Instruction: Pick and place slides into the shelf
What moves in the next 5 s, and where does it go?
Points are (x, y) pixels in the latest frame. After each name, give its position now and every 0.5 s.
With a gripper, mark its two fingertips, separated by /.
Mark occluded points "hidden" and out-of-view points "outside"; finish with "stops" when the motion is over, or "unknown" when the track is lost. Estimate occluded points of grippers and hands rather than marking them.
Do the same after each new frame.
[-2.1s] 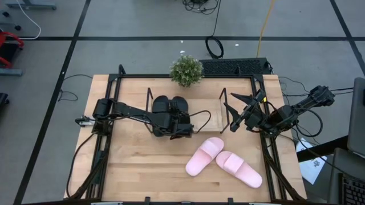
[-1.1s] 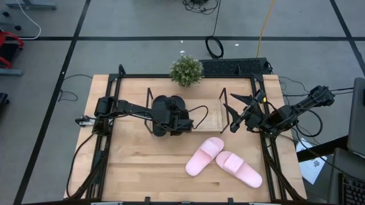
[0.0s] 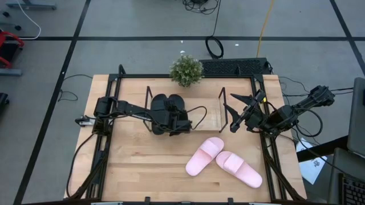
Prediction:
robot's left gripper: (174, 107)/(175, 109) (175, 107)/(175, 112) (174, 105)/(176, 113) (177, 103)/(178, 113) (176, 108)/(179, 118) (185, 138)/(187, 151) (199, 144)/(199, 155) (207, 144)/(206, 153) (208, 144)/(206, 150) (208, 145)/(207, 149) (208, 152)/(208, 153)

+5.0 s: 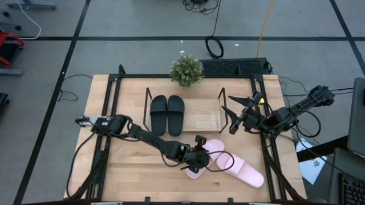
pink slide sandal: (205, 158) (208, 159) (208, 142) (204, 118) (199, 116) (198, 115) (195, 114) (194, 114) stops
robot's left gripper: (208, 152)/(208, 153) (209, 151)/(209, 151) (206, 134)/(206, 134) (200, 105)/(200, 105) (195, 106)/(195, 106) (196, 108)/(196, 108) (195, 105)/(195, 105) (193, 106)/(193, 106) stops
robot's right gripper: (222, 106)/(228, 97) (222, 106)/(228, 97) (230, 96)/(238, 87) (233, 93)/(241, 85) stops

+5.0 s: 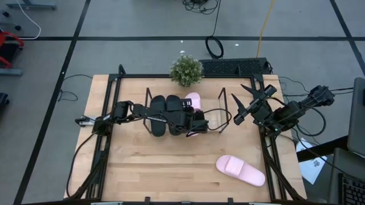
pink slide sandal: (240, 170) (240, 170) (240, 170) (240, 170) (240, 170) (240, 170) (240, 170) (240, 170) (240, 170) (239, 171) (230, 170)
robot's left gripper: (191, 107)/(191, 108) (191, 108)/(192, 112) (191, 107)/(191, 113) (190, 109)/(192, 117) (177, 115)/(180, 124) (175, 121)/(179, 131) stops
robot's right gripper: (232, 93)/(240, 85) (232, 93)/(240, 85) (232, 93)/(240, 85) (231, 94)/(240, 86) (224, 138)/(226, 129) (240, 165)/(238, 156) (245, 176)/(241, 167) (244, 173)/(240, 165) (242, 168)/(239, 162) (240, 165)/(240, 164) (232, 163)/(232, 163)

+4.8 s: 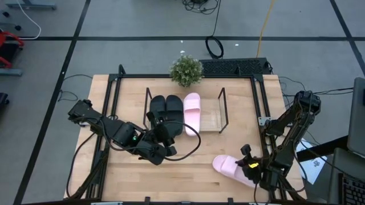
pink slide sandal: (237, 171) (221, 169) (204, 130) (200, 108) (198, 96) (206, 87) (219, 77) (229, 64) (222, 66) (217, 83) (214, 97)
robot's left gripper: (176, 119)/(180, 128) (175, 119)/(180, 128) (163, 117)/(166, 127) (157, 120)/(160, 129) (155, 118)/(159, 127) (155, 118)/(159, 127) (155, 118)/(159, 127) (156, 112)/(160, 121) (157, 107)/(161, 116) stops
robot's right gripper: (237, 164)/(237, 164) (222, 160)/(222, 160) (213, 121)/(213, 121) (214, 91)/(214, 91) (202, 94)/(202, 94) (211, 81)/(211, 81) (222, 73)/(222, 73) (241, 57)/(241, 57) (234, 59)/(234, 59) (227, 79)/(227, 79) (223, 92)/(223, 92)

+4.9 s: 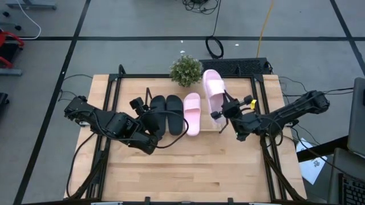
pink slide sandal: (215, 96) (208, 101) (203, 107) (201, 113) (198, 121) (199, 122) (204, 97) (206, 69) (209, 77) (211, 87) (209, 93)
robot's left gripper: (157, 106)/(162, 115) (157, 106)/(162, 115) (157, 107)/(162, 116) (157, 107)/(162, 116) (157, 107)/(162, 116) (153, 110)/(157, 118) (144, 108)/(149, 117) (142, 106)/(147, 115) (142, 107)/(147, 115) (142, 107)/(147, 115) (148, 106)/(153, 115)
robot's right gripper: (224, 91)/(224, 91) (215, 97)/(215, 97) (211, 102)/(211, 102) (211, 108)/(211, 108) (198, 119)/(198, 119) (212, 114)/(212, 114) (213, 88)/(213, 88) (217, 60)/(217, 60) (216, 72)/(216, 72) (219, 83)/(219, 83) (218, 89)/(218, 89)

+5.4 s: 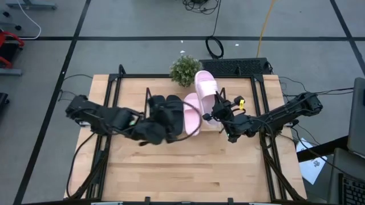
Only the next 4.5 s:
pink slide sandal: (208, 97) (202, 103) (201, 106) (199, 108) (198, 110) (198, 110) (198, 110) (199, 111) (199, 111) (196, 112)
robot's left gripper: (176, 106)/(181, 116) (198, 106)/(201, 115) (197, 102)/(201, 110) (197, 100)/(200, 109) (194, 102)/(198, 111) (193, 102)/(197, 111) (195, 106)/(195, 108) (197, 108)/(197, 108) (195, 105)/(195, 105) (194, 104)/(194, 104)
robot's right gripper: (216, 92)/(216, 92) (210, 97)/(210, 97) (209, 97)/(209, 97) (206, 102)/(206, 102) (205, 103)/(205, 103) (203, 103)/(203, 103) (203, 104)/(203, 104) (204, 104)/(204, 104) (205, 104)/(205, 103) (204, 106)/(208, 102)

